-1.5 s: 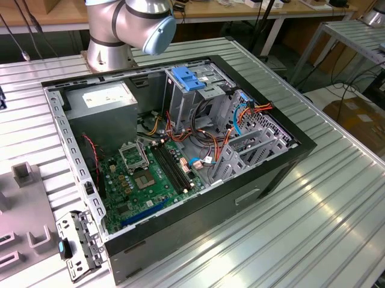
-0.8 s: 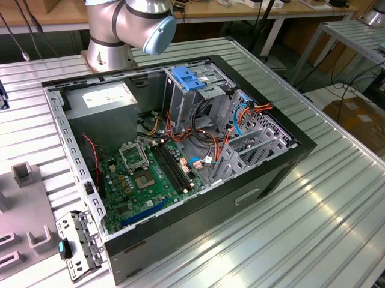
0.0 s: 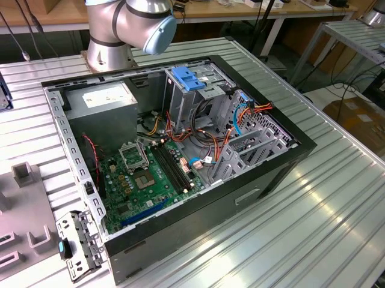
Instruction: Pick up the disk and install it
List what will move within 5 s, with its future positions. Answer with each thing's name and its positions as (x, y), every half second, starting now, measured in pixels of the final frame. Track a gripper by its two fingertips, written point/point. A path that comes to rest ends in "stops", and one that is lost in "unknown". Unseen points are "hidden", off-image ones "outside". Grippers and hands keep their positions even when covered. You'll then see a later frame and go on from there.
hard disk in blue caddy: (2, 92) (3, 89) (3, 84) (4, 79) (4, 74) (5, 70) (5, 66) (5, 62) (6, 61) stops

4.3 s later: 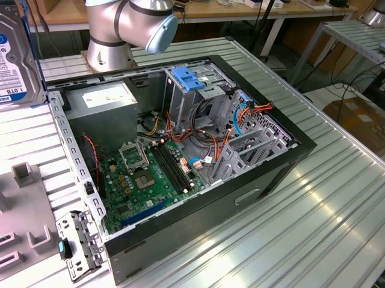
hard disk in blue caddy: (6, 60) (8, 60) (9, 59) (11, 59) (13, 58) (18, 58) (23, 57) (27, 57) (32, 56) (37, 56) (42, 55)
gripper: outside outside outside outside outside outside outside outside outside (2, 34)/(5, 46) (8, 34)/(11, 45)

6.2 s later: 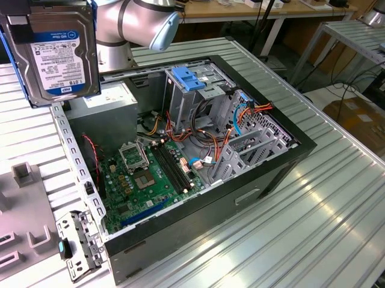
hard disk in blue caddy: (53, 54) (57, 54) (61, 56) (63, 58) (69, 61) (75, 60) (82, 59) (89, 59) (96, 60) (103, 60) (110, 61)
gripper: (23, 33)/(28, 44) (29, 33)/(33, 44) (32, 34)/(36, 46) (34, 38)/(39, 49) (38, 40)/(43, 52) (45, 40)/(50, 52) (55, 40)/(60, 51) (63, 39)/(69, 50) (72, 38)/(79, 49) (81, 37)/(87, 48) (85, 41)/(92, 52)

